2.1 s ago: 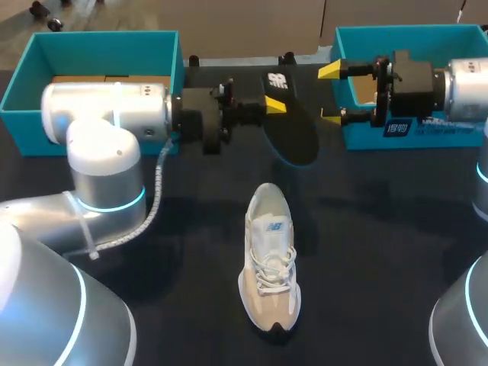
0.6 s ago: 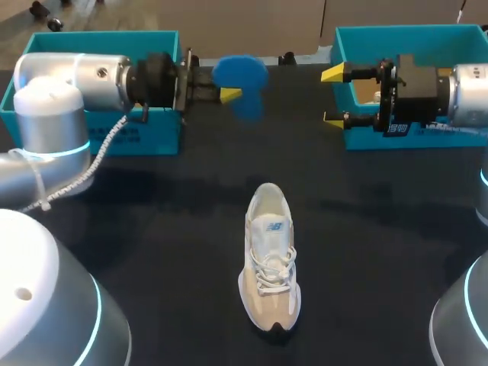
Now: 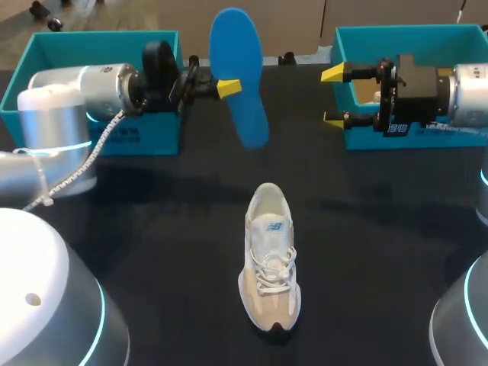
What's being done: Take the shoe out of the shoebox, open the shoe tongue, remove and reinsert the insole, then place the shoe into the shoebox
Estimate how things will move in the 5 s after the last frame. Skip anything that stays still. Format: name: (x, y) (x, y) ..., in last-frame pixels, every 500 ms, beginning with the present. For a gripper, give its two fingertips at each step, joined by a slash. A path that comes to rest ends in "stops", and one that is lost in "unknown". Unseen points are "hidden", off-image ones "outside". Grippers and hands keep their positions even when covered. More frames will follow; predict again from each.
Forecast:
black and blue insole: (239, 76) (241, 81) (247, 99) (252, 117) (255, 120) (258, 122) stops
robot's left gripper: (240, 82)/(240, 84) (241, 84)/(240, 84) (248, 94)/(248, 93) (250, 107)/(249, 105) (252, 108)/(252, 106) (256, 111)/(256, 109) stops
robot's right gripper: (321, 80)/(324, 115) (321, 80)/(324, 115) (321, 80)/(324, 115) (316, 84)/(327, 114) (297, 73)/(324, 100) (270, 65)/(311, 83) (236, 68)/(285, 75) (236, 65)/(287, 64) (261, 68)/(311, 75) (280, 76)/(324, 93) (292, 74)/(325, 100)

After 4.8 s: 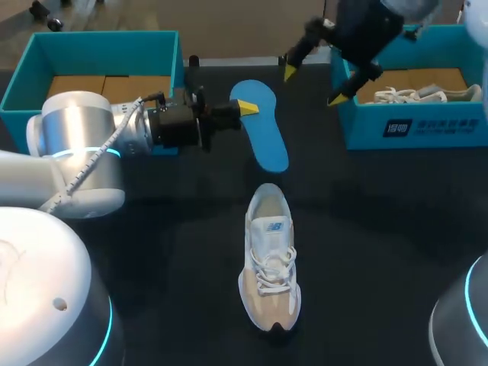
black and blue insole: (259, 124) (259, 124) (257, 121) (248, 104) (236, 79) (230, 65) (234, 74) (239, 84) (244, 92) (249, 99) (253, 101)
robot's left gripper: (257, 112)/(257, 109) (257, 112)/(257, 109) (257, 110)/(257, 108) (246, 97)/(246, 95) (234, 80)/(234, 80) (232, 76)/(232, 77) (234, 81)/(234, 83) (238, 85)/(238, 87) (240, 90)/(240, 93) (248, 95)/(247, 97) (252, 102)/(252, 102)
robot's right gripper: (287, 79)/(326, 101) (298, 79)/(324, 110) (309, 75)/(320, 111) (312, 82)/(317, 118) (312, 85)/(313, 121) (311, 84)/(313, 120) (311, 84)/(313, 120) (311, 84)/(313, 120) (311, 84)/(313, 120) (309, 87)/(311, 122) (286, 105)/(290, 135)

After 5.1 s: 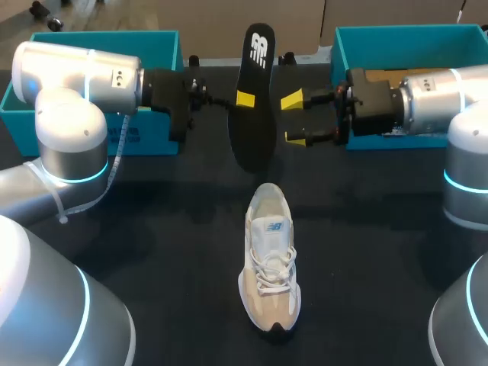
black and blue insole: (254, 101) (251, 104) (256, 108) (259, 112) (261, 115) (262, 116) (262, 117) (262, 118) (263, 120) (268, 124) (276, 128)
robot's left gripper: (253, 102)/(252, 103) (249, 104)/(249, 105) (254, 104)/(253, 105) (259, 110)/(258, 111) (258, 111)/(258, 113) (258, 112)/(258, 114) (259, 113)/(259, 115) (259, 114)/(259, 115) (259, 114)/(258, 122) (239, 95)/(237, 129) (232, 88)/(227, 130)
robot's right gripper: (282, 107)/(286, 136) (275, 115)/(279, 138) (273, 116)/(276, 140) (262, 120)/(266, 142) (259, 125)/(262, 137) (262, 127)/(265, 137) (262, 130)/(264, 136) (262, 131)/(263, 134) (263, 132)/(264, 133) (269, 138)/(269, 139) (278, 139)/(278, 140)

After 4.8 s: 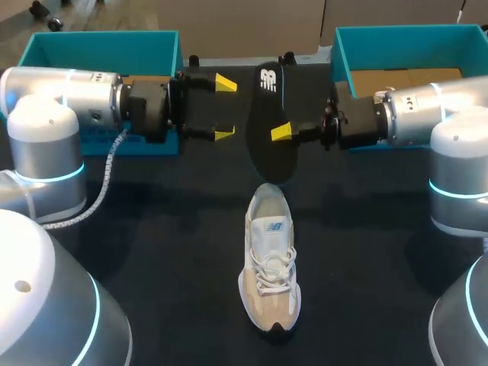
black and blue insole: (271, 126) (283, 130) (285, 134) (283, 139) (281, 143) (279, 148) (275, 148) (275, 148) (277, 148) (278, 149) (279, 155)
robot's left gripper: (235, 90)/(234, 128) (232, 89)/(221, 133) (235, 102)/(220, 146) (226, 119)/(215, 161) (227, 148)/(218, 184) (228, 160)/(222, 197) (236, 191)/(227, 226) (235, 194)/(228, 229) (237, 197)/(230, 232) (240, 197)/(233, 233) (242, 200)/(237, 236)
robot's right gripper: (272, 138)/(272, 138) (283, 143)/(283, 144) (285, 149)/(285, 149) (287, 155)/(287, 156) (283, 164)/(283, 164) (277, 166)/(278, 166) (274, 167)/(274, 167) (272, 165)/(272, 165) (273, 161)/(273, 161) (275, 168)/(275, 168) (275, 172)/(275, 172)

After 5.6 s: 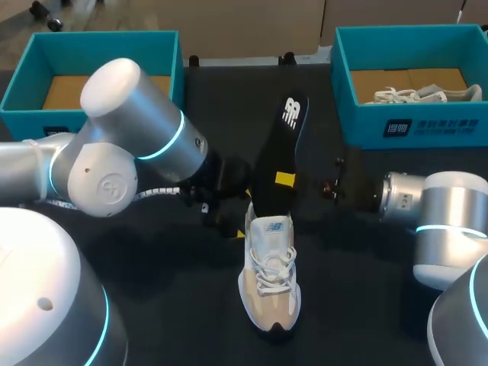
black and blue insole: (279, 162) (280, 166) (279, 170) (277, 178) (274, 187) (272, 196) (271, 198) (268, 194) stops
robot's left gripper: (246, 200)/(241, 235) (244, 201)/(242, 237) (244, 203)/(242, 238) (243, 204)/(241, 239) (243, 204)/(241, 239) (243, 204)/(241, 239) (243, 204)/(241, 239) (243, 204)/(241, 239) (243, 204)/(241, 239) (237, 203)/(237, 238) (227, 202)/(230, 237)
robot's right gripper: (276, 178)/(276, 178) (277, 181)/(278, 181) (277, 185)/(278, 185) (274, 192)/(275, 192) (271, 202)/(271, 202) (270, 212)/(271, 212) (271, 217)/(271, 217) (266, 213)/(266, 212) (266, 211)/(266, 211) (266, 208)/(267, 208) (264, 202)/(264, 201)

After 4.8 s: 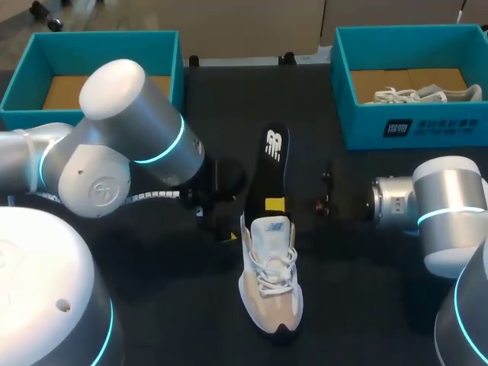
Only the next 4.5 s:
black and blue insole: (268, 192) (269, 191) (269, 192) (269, 205) (270, 215) (269, 217) (269, 219) (268, 231) (269, 238) (269, 237)
robot's right gripper: (265, 205)/(265, 204) (261, 195)/(262, 194) (260, 188)/(260, 188) (259, 202)/(259, 202) (260, 217)/(261, 217) (257, 206)/(258, 206) (262, 199)/(262, 199) (260, 219)/(260, 219) (257, 218)/(259, 218) (258, 205)/(259, 205)

